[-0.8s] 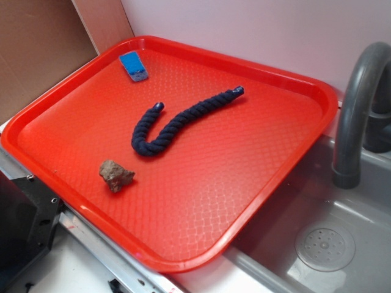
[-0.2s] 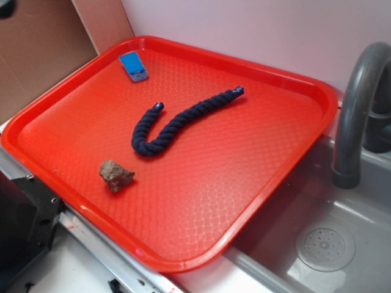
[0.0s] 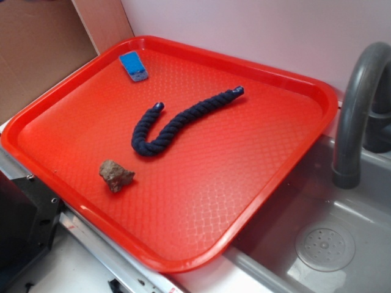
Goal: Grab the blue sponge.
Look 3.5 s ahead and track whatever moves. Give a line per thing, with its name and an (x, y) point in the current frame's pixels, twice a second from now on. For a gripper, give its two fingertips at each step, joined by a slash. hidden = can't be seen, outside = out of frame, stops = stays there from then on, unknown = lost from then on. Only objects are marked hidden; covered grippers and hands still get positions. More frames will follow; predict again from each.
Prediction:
blue sponge: (134, 67) (134, 67) (134, 67) (137, 65) (139, 62) (134, 61) (121, 55) (117, 44)
robot's right gripper: outside (74, 6)/outside (91, 36)/(133, 31) (121, 62)/(158, 59) (137, 68)/(168, 66) (131, 68)/(154, 67) (119, 56)/(143, 56) (105, 49)/(127, 56)

